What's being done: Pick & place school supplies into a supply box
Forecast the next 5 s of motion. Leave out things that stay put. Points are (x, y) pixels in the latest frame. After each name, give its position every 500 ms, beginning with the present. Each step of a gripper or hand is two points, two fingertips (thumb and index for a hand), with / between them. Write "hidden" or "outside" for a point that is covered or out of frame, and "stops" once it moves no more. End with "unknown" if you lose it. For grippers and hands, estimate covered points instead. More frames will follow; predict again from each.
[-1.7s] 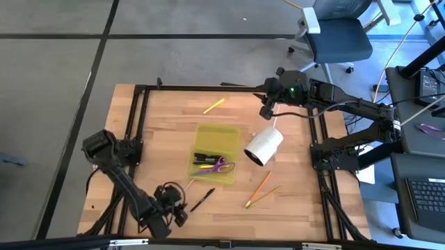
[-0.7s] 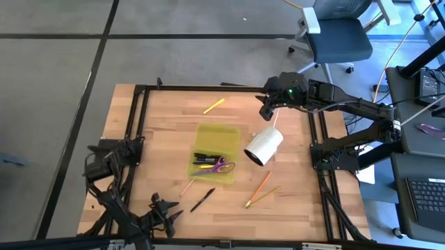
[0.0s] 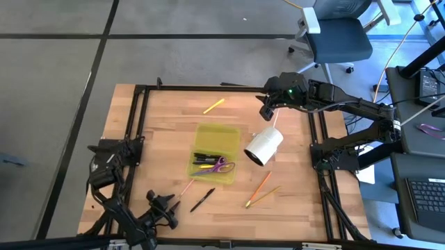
pink pencil: (190, 185) (190, 185) (190, 185) (190, 185) (190, 186) (190, 188) (189, 192) (187, 195) (186, 198) (189, 194) (203, 178)
robot's left gripper: (175, 194)/(180, 200) (180, 192)/(185, 197) (181, 192)/(186, 198) (181, 194)/(186, 200) (182, 192)/(185, 196) (183, 194)/(184, 195) (182, 200)/(183, 201) (177, 204)/(178, 204) (173, 208)/(173, 208) (173, 204)/(173, 205) (189, 182)/(189, 183)

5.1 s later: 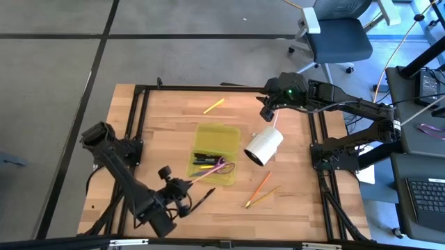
pink pencil: (207, 174) (219, 163) (230, 146) (233, 123) (226, 116) (219, 126) (214, 144) (214, 153) (214, 162) (214, 166) (213, 168)
robot's left gripper: (192, 181)/(192, 182) (212, 180)/(212, 181) (213, 147)/(213, 148) (216, 127)/(216, 128) (208, 114)/(208, 115) (200, 130)/(200, 131) (199, 150)/(199, 150) (202, 159)/(202, 159) (202, 169)/(202, 170) stops

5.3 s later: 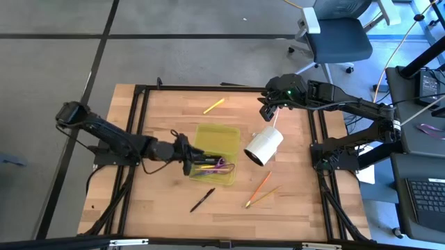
human hand: outside outside outside outside (256, 241)/(252, 228) (252, 235)/(245, 223) (249, 231)/(241, 219) (249, 231)/(242, 220) (250, 232)/(244, 221) outside outside
robot's left gripper: (205, 153)/(206, 156) (204, 141)/(206, 147) (202, 130)/(206, 137) (202, 124)/(206, 130) (199, 113)/(204, 118) (198, 110)/(203, 115) (196, 109)/(202, 113) (193, 109)/(199, 113) (201, 105)/(206, 110) (206, 107)/(210, 113) (204, 109)/(207, 114)
robot's right gripper: (258, 99)/(261, 95) (258, 99)/(261, 95) (250, 100)/(252, 94) (239, 101)/(244, 91) (229, 94)/(231, 82) (222, 97)/(222, 86) (221, 103)/(221, 93) (221, 103)/(221, 94) (223, 105)/(223, 96) stops

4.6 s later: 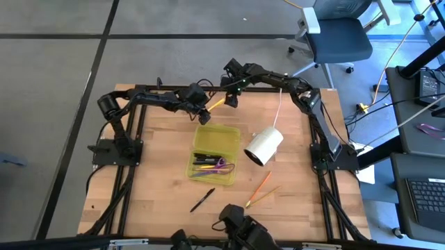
yellow highlighter: (213, 106) (213, 107) (213, 109) (213, 110) (212, 112) (209, 114) (205, 113) (208, 130) (211, 147) (211, 157) (210, 162)
robot's left gripper: (206, 108)/(210, 114) (205, 109)/(207, 113) (206, 113)/(206, 113) (203, 117)/(203, 117) (201, 122)/(201, 122) (197, 123)/(198, 123) (197, 118)/(197, 118) (194, 117)/(194, 117) (199, 147)/(199, 147) (198, 163)/(198, 163) (197, 165)/(197, 166)
robot's right gripper: (224, 104)/(226, 96) (224, 103)/(226, 95) (224, 103)/(226, 95) (226, 105)/(227, 97) (227, 106)/(229, 98) (227, 106)/(229, 98) (227, 106)/(228, 98) (225, 99)/(227, 90) (231, 109)/(235, 99) (236, 139)/(240, 126) (252, 174)/(255, 160)

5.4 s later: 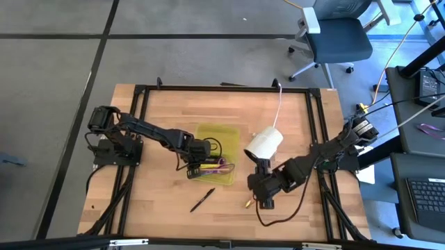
orange pencil: (259, 189) (259, 189) hidden hidden hidden hidden hidden (241, 178) (217, 162) (214, 168) (215, 169)
robot's left gripper: (197, 163)/(198, 167) (201, 163)/(202, 169) (201, 168)/(202, 174) (202, 168)/(203, 174) (202, 168)/(203, 174) (202, 167)/(203, 174) (199, 167)/(200, 173) (194, 168)/(195, 176) (184, 175)/(184, 182) stops
robot's right gripper: (253, 193)/(253, 179) (251, 201)/(246, 188) (249, 205)/(243, 193) (250, 205)/(243, 194) (250, 205)/(246, 199) (249, 203)/(248, 201) (248, 197)/(247, 196) (220, 183)/(220, 182) (197, 161)/(197, 159) stops

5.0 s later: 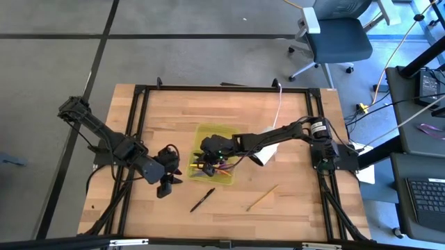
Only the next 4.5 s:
orange pencil: (215, 169) (215, 170) (213, 175) stops
robot's left gripper: (181, 175)/(182, 181) (181, 175)/(182, 182) (181, 175)/(182, 182) (183, 175)/(184, 182) (211, 188)/(210, 196) (214, 191)/(216, 197) (216, 191)/(218, 199) (215, 192)/(220, 201) (208, 190)/(214, 198) (207, 188)/(213, 195)
robot's right gripper: (198, 159)/(198, 158) (198, 159)/(198, 158) (197, 161)/(199, 157) (214, 157)/(215, 152) (248, 153)/(248, 147) (265, 153)/(265, 147) stops

